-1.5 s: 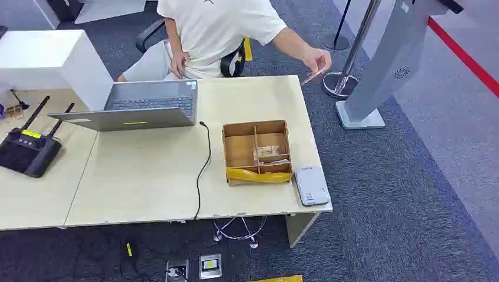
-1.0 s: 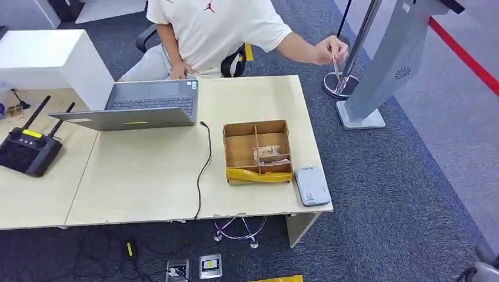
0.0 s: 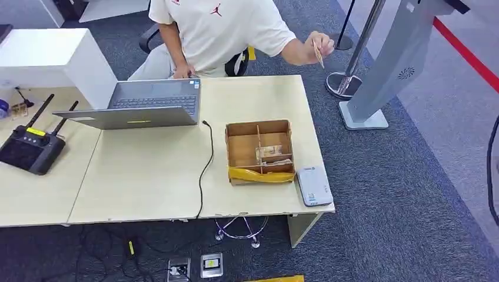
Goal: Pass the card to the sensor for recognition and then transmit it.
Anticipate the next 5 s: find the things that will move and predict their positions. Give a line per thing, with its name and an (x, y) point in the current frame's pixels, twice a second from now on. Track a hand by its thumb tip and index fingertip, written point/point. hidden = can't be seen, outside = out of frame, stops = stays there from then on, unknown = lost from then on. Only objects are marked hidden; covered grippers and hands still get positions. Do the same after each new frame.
small beige card: (318, 54) (307, 59) (296, 64) (287, 70) (286, 79) (285, 88) (291, 104) (301, 125) (311, 146) (303, 174) (300, 191)
right robot hand: outside outside outside (298, 84)/(296, 34) (293, 81)/(292, 51) (287, 79)/(289, 68) (293, 94)/(293, 86) (304, 116)/(304, 109) (314, 138)/(315, 132) (306, 166)/(307, 159) (303, 184)/(304, 177)
human hand on the left: (195, 72)/(189, 80) (195, 72)/(189, 80) (195, 72)/(190, 80) (194, 70)/(188, 78) (184, 62)/(178, 69) (174, 53)/(167, 60) (73, 11)/(68, 10) (118, 26)/(113, 31) (164, 41)/(157, 53) (149, 53)/(159, 63) (150, 48)/(157, 61)
human hand on the right: (314, 49)/(320, 48) (301, 54)/(307, 53) (289, 59)/(295, 59) (276, 65)/(283, 65) (263, 73)/(269, 71) (250, 81)/(255, 77) (251, 94)/(255, 99) (257, 99)/(260, 103) (262, 103)/(266, 107) (264, 105)/(269, 109) (267, 106)/(271, 109)

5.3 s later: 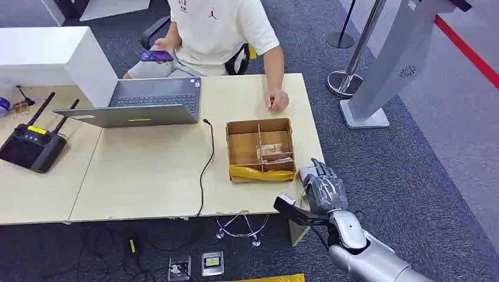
small beige card: (302, 192) (314, 181) (325, 169) (331, 164) (327, 168) (326, 158) (329, 126) (332, 101) (334, 104) (332, 110) (327, 124)
right robot hand: (306, 185)/(307, 178) (318, 175)/(320, 167) (331, 165)/(333, 157) (337, 161)/(339, 153) (332, 165)/(334, 158) (331, 154)/(333, 148) (335, 122)/(338, 113) (338, 97)/(342, 87) (340, 101)/(347, 83) (336, 111)/(349, 74) (314, 140)/(321, 100)
human hand on the left: (153, 48)/(158, 62) (152, 43)/(159, 60) (152, 39)/(159, 57) (156, 38)/(161, 57) (167, 43)/(166, 61) (171, 46)/(168, 64) (165, 47)/(164, 65) (161, 49)/(162, 67) (165, 51)/(165, 73) (166, 51)/(166, 71) (168, 49)/(169, 69)
human hand on the right: (268, 106)/(271, 110) (284, 105)/(290, 109) (300, 104)/(308, 108) (307, 103)/(316, 107) (301, 103)/(309, 107) (302, 101)/(309, 106) (312, 98)/(321, 104) (323, 98)/(332, 104) (329, 105)/(337, 107) (328, 109)/(337, 113) (325, 126)/(336, 132)

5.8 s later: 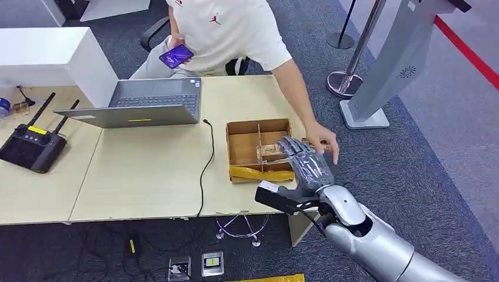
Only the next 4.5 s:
small beige card: (319, 146) (287, 104) (278, 98) (276, 98) (276, 98) (276, 97) (275, 97) (268, 91) (266, 94) (265, 95)
right robot hand: (280, 187)/(278, 142) (274, 181)/(273, 136) (266, 175)/(263, 132) (267, 180)/(264, 138) (270, 179)/(268, 140) (269, 172)/(270, 148) (268, 164)/(272, 157) (268, 153)/(272, 144) (272, 125)/(275, 113) (276, 104)/(278, 92)
human hand on the left: (172, 45)/(175, 65) (157, 42)/(161, 57) (139, 39)/(144, 53) (130, 36)/(134, 51) (131, 35)/(136, 54) (137, 34)/(142, 53) (143, 33)/(148, 52) (146, 32)/(150, 53) (150, 36)/(155, 55) (152, 37)/(156, 57)
human hand on the right: (320, 152)/(335, 163) (288, 106)/(293, 111) (280, 98)/(284, 104) (279, 98)/(283, 104) (279, 98)/(283, 104) (279, 97)/(283, 103) (279, 97)/(282, 103) (271, 94)/(274, 102) (269, 98)/(274, 106) (269, 99)/(274, 109)

